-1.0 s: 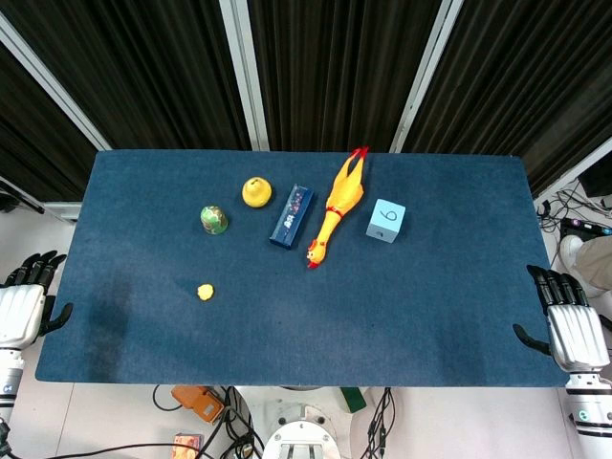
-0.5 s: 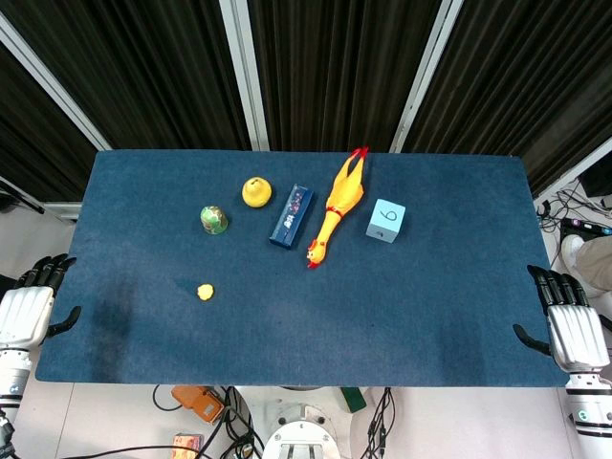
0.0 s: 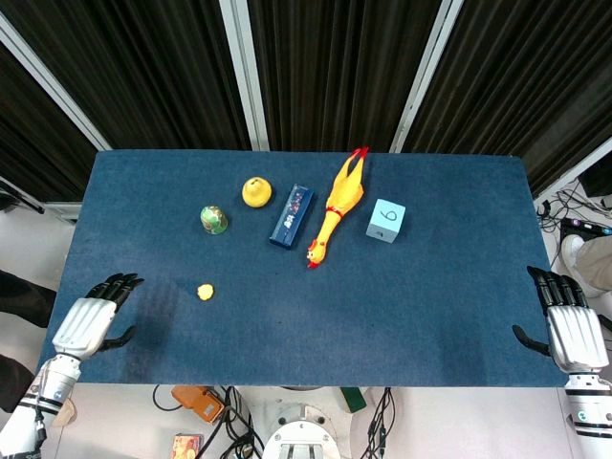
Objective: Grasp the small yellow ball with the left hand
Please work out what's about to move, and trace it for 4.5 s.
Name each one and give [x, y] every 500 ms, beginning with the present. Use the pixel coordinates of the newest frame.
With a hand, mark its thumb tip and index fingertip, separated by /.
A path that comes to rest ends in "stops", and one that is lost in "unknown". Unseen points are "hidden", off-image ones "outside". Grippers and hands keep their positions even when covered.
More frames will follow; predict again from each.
small yellow ball: [206, 292] [206, 292] [206, 292] [206, 292] [206, 292] [206, 292] [207, 292] [206, 288] [198, 269] [198, 261]
left robot hand: [133, 328]/[143, 280] [171, 311]/[184, 266] [180, 305]/[193, 268] [190, 307]/[201, 276] [202, 302]/[210, 282] [200, 298]/[206, 283] [201, 299]/[206, 283] [201, 295]/[205, 279] [192, 276]/[196, 259] [190, 270]/[195, 251]

